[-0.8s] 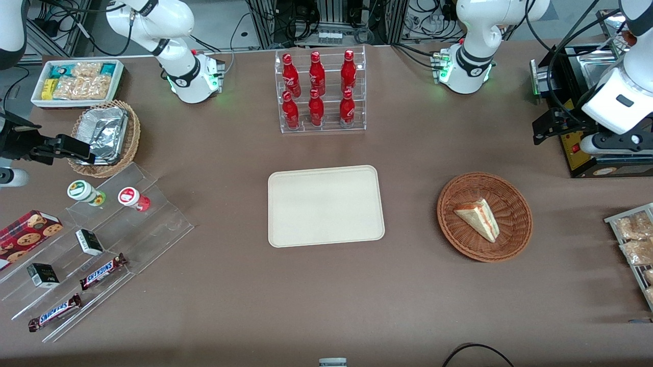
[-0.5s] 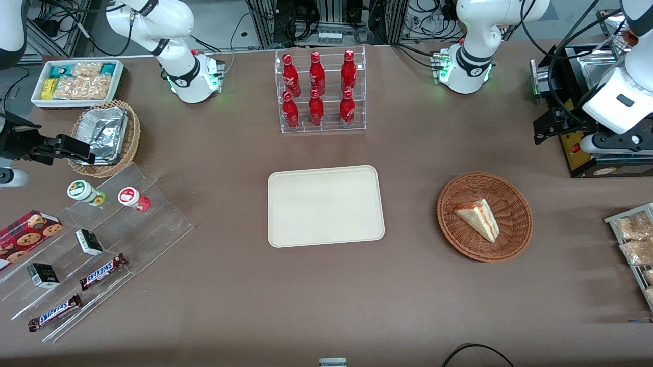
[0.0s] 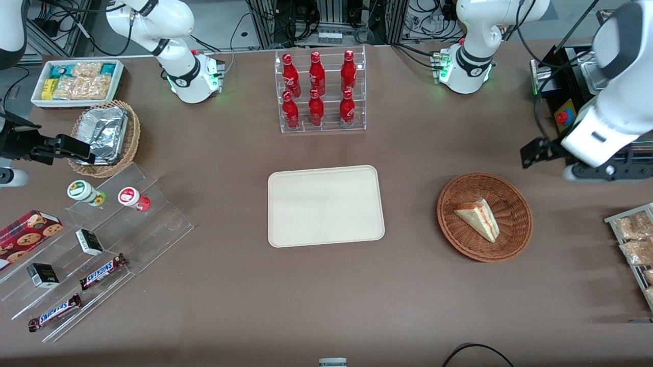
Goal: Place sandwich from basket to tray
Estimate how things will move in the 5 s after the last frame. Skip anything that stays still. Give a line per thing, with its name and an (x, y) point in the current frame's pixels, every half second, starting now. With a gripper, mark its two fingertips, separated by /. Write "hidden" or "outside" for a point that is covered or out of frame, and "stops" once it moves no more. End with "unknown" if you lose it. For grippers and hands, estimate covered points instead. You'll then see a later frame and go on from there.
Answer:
triangular sandwich: (479, 219) (479, 219) (479, 219) (479, 219) (479, 219) (480, 223) (472, 226) (423, 223) (360, 222) (334, 218) (330, 214)
gripper: (525, 166)/(565, 166) (498, 198)/(528, 188) (478, 209)/(500, 193) (468, 216)/(489, 199) (469, 216)/(489, 200) (473, 217)/(481, 210) (477, 216)/(482, 213) (418, 205)/(423, 204) (352, 200)/(357, 200) (329, 198)/(334, 198) (328, 196)/(332, 196)

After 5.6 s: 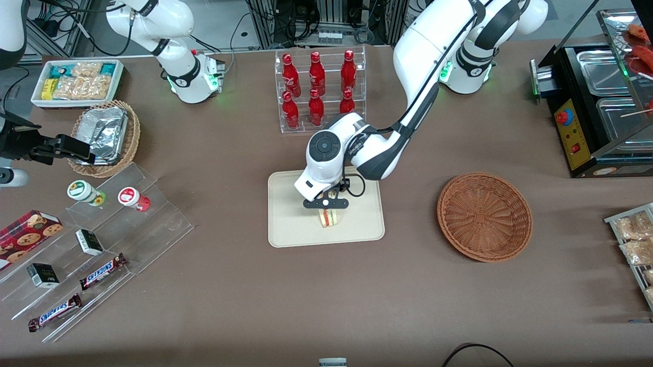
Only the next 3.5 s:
gripper: (320, 193)/(333, 192) (315, 192)/(344, 191) (371, 194)/(405, 185) (443, 191)/(480, 183) (517, 180)/(556, 177) (538, 160)/(578, 159) (550, 150)/(591, 150) (541, 161)/(583, 163)

